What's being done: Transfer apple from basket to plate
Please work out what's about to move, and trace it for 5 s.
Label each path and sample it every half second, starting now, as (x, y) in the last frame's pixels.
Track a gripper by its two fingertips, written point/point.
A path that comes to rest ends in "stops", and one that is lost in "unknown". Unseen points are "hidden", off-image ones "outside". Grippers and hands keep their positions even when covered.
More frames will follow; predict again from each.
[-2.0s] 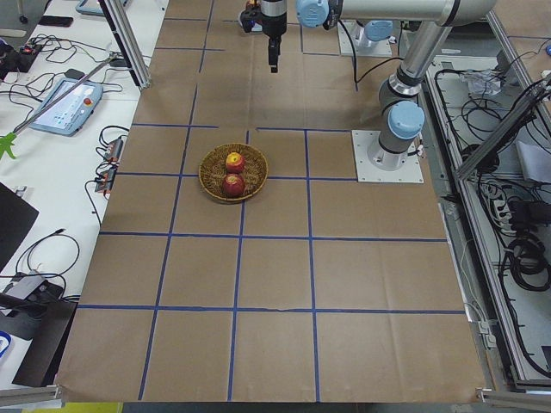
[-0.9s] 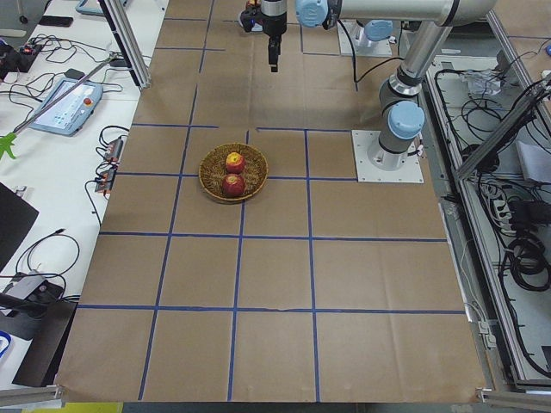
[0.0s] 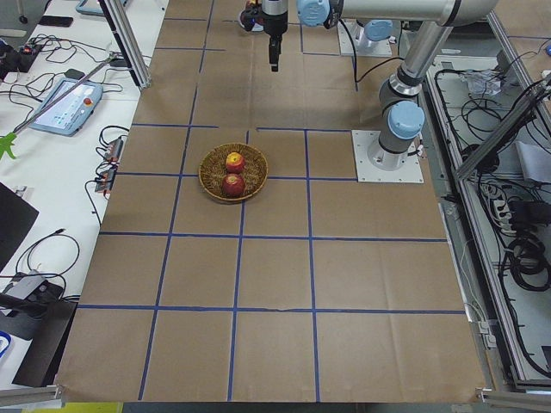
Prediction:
red and yellow apple: (235, 163) (235, 163) (235, 163) (235, 163) (235, 163) (235, 163) (235, 163) (235, 155) (236, 129) (238, 107) (247, 92)
robot's left gripper: (275, 72)/(278, 56) (276, 72)/(278, 56) (272, 78)/(276, 62) (247, 106)/(256, 89) (226, 147)/(238, 130) (228, 164)/(239, 146) (231, 170)/(241, 153) (234, 172)/(242, 156) (231, 156)/(236, 146) (242, 108)/(243, 99) (255, 85)/(255, 77)

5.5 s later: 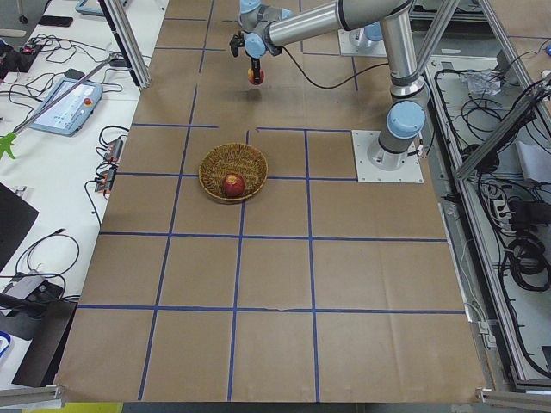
red and yellow apple: (256, 76) (255, 78) (254, 80) (254, 81) (254, 81) (254, 81) (254, 81) (254, 81) (253, 73) (252, 66) (251, 39)
robot's left gripper: (258, 83)/(257, 76) (257, 86)/(256, 79) (256, 81)/(256, 69) (256, 68)/(257, 54) (267, 66)/(272, 51) (274, 63)/(281, 48) (279, 71)/(286, 55) stops
robot's right gripper: outside outside outside outside outside (255, 32)/(256, 19) (250, 67)/(252, 54) (252, 84)/(252, 71) (255, 89)/(255, 77) (253, 82)/(254, 74) (251, 42)/(252, 34)

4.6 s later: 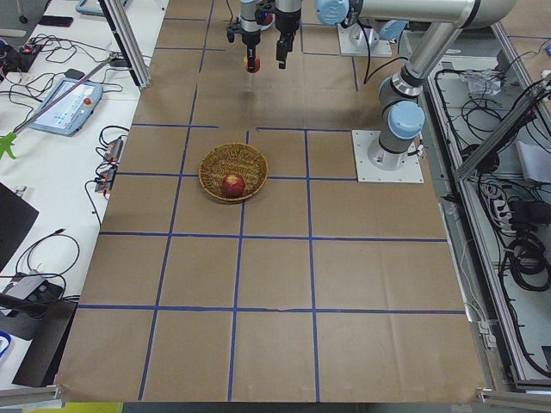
red and yellow apple: (251, 64) (251, 39) hidden hidden hidden hidden (253, 4) stops
robot's right gripper: (252, 73)/(253, 66) (251, 26)/(250, 19) outside outside (254, 5)/outside (255, 7)/(252, 2) (254, 4)/outside outside outside outside outside

